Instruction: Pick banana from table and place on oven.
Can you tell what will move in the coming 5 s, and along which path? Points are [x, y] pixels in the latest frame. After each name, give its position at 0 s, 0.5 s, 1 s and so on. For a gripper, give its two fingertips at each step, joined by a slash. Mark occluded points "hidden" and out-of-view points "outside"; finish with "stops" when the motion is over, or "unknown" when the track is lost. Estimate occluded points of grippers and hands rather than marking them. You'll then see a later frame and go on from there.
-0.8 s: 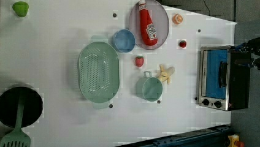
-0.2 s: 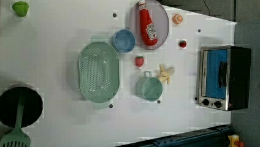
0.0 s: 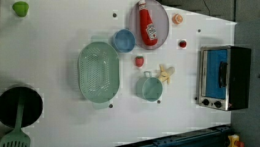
black robot gripper: outside [176, 77]/[186, 91] [169, 77]/[179, 90] [164, 77]/[171, 86] [177, 74]/[181, 81] [197, 70]/[199, 76] [223, 65]/[224, 70] [255, 60]/[256, 65] outside [249, 79]/[253, 86] [246, 78]/[254, 86]

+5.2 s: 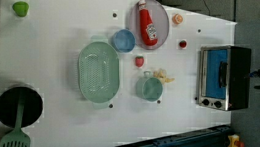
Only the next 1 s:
black robot gripper: [244, 76]/[254, 87] [240, 65]/[249, 75] [235, 57]/[244, 73]

